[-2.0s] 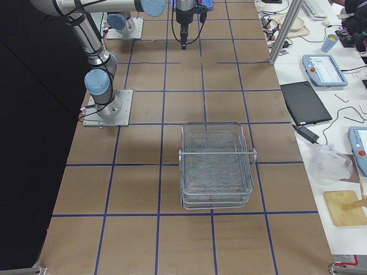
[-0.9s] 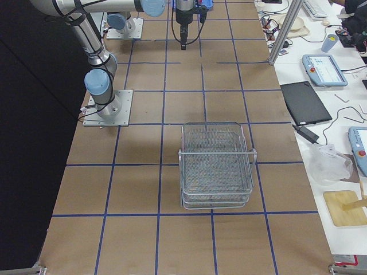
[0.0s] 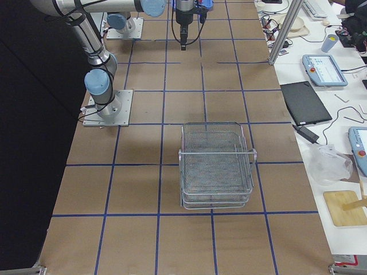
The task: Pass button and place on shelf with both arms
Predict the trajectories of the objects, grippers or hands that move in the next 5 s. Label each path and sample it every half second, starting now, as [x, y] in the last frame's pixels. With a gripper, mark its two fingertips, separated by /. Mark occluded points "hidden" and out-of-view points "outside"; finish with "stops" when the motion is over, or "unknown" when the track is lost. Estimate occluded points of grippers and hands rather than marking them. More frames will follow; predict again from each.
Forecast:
robot's left gripper: outside outside outside outside outside outside outside outside outside outside/[192, 1] outside/[195, 0]
robot's right gripper: [185, 39]/[184, 50] [185, 39]/[184, 50] [185, 39]/[184, 50] [185, 39]/[184, 50] [186, 38]/[185, 50] [189, 36]/[188, 48] [189, 27]/[183, 40] [190, 17]/[179, 29] [192, 12]/[178, 21] [194, 10]/[178, 17] [194, 10]/[177, 14]

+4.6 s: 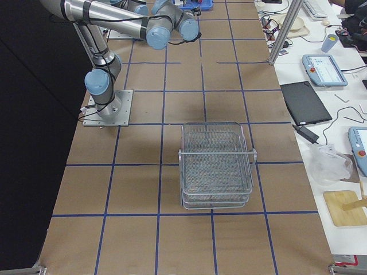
robot's left gripper: outside/[193, 1] outside outside outside [196, 6]/[191, 6] [190, 6]/[185, 7] [184, 6]/[178, 6] [182, 8]/[177, 9] stops
robot's right gripper: [194, 10]/[178, 16] [193, 9]/[177, 12] [192, 1]/[175, 3] [196, 1]/[178, 3] [197, 2]/[179, 4] [196, 10]/[180, 12] [196, 14]/[179, 15] [194, 12]/[178, 13] [190, 10]/[174, 11] [187, 11]/[171, 12] [187, 10]/[170, 11]

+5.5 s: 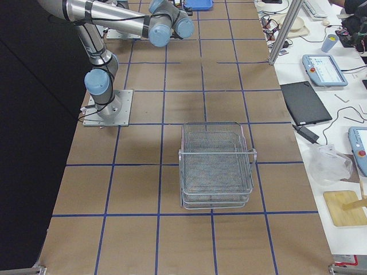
red push button: [179, 9] [179, 9] [179, 9] [179, 9] hidden hidden hidden hidden [185, 72] [194, 89] [204, 108]
robot's left gripper: [182, 9]/[176, 9] [181, 8]/[176, 9] [181, 8]/[176, 9] [182, 8]/[176, 8] [186, 5]/[173, 7] [187, 3]/[171, 6] [190, 1]/[177, 4] outside outside outside outside
robot's right gripper: [184, 9]/[168, 10] [184, 8]/[168, 10] [181, 8]/[171, 9] [181, 8]/[172, 9] [181, 8]/[174, 9] [182, 9]/[175, 10] [186, 19]/[179, 21] [181, 37]/[176, 42] [185, 64]/[185, 70] [194, 90]/[196, 96] [204, 113]/[206, 120]

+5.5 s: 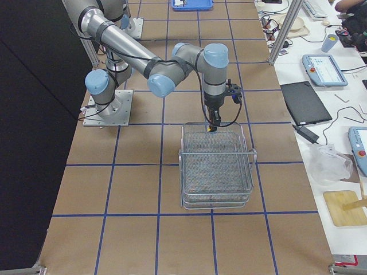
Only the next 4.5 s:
robot's right gripper: [211, 122]/[213, 129] [214, 127]/[216, 134] [212, 128]/[214, 138] [201, 110]/[204, 125] [198, 77]/[198, 90] [190, 45]/[190, 57] [182, 40]/[182, 52] [182, 44]/[181, 55] [183, 43]/[182, 54] [184, 41]/[182, 52]

